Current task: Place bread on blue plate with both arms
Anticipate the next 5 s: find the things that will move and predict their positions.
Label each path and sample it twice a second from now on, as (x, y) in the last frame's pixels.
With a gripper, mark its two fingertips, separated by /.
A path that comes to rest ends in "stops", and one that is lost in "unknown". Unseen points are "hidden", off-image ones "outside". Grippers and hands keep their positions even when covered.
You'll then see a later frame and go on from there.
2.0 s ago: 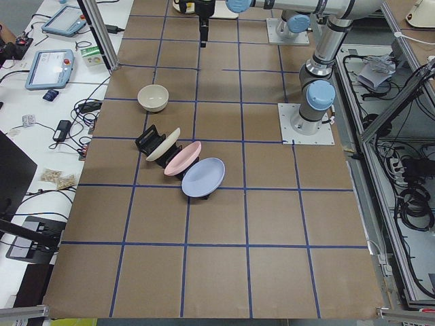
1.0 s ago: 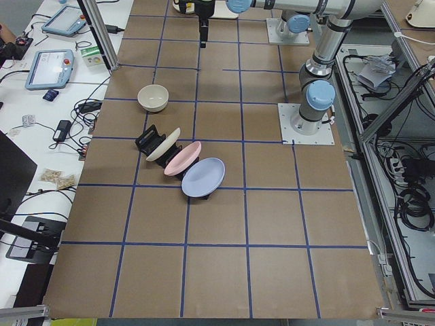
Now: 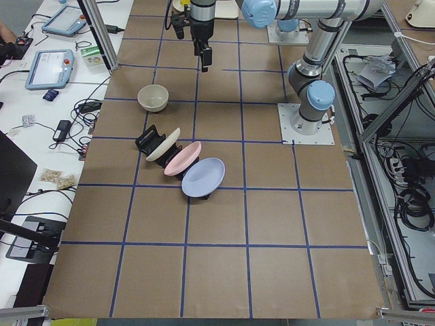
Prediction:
blue plate: (203, 177) (203, 177) (203, 177) (203, 177) (203, 177) (203, 178) (202, 178) (207, 178) (214, 169) (210, 125) (198, 79)
robot's left gripper: (204, 70)/(198, 56) (219, 115)/(203, 101) (227, 155)/(209, 142) (231, 178)/(214, 166) (227, 190)/(212, 181) (223, 190)/(217, 186) (219, 187)/(219, 187) (219, 187)/(219, 187) (238, 178)/(238, 178) (225, 135)/(225, 135) (201, 96)/(201, 96)
robot's right gripper: outside outside outside outside outside (220, 0)/outside outside outside outside outside outside

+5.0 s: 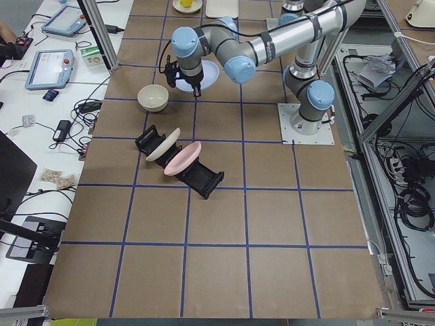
blue plate: (197, 75) (197, 69) stops
yellow ridged bread: hidden hidden (211, 3) (205, 13) (202, 27) (199, 39) (197, 49) (196, 59) (195, 65) stops
robot's left gripper: (200, 94)/(200, 94) (196, 83)/(196, 83) (195, 77)/(195, 77) (196, 79)/(196, 79) (191, 82)/(191, 74) (189, 78)/(188, 64) (197, 63)/(197, 49) (205, 55)/(204, 41) (205, 53)/(206, 41) (200, 52)/(202, 40) (199, 52)/(201, 40)
robot's right gripper: outside outside (204, 4)/(204, 3) (202, 14)/(203, 13) (197, 28)/(198, 27) (195, 47)/(195, 46) (194, 58)/(194, 57) (194, 63)/(194, 62) (192, 65)/(195, 57) (185, 48)/(189, 39) (191, 11)/(196, 4)

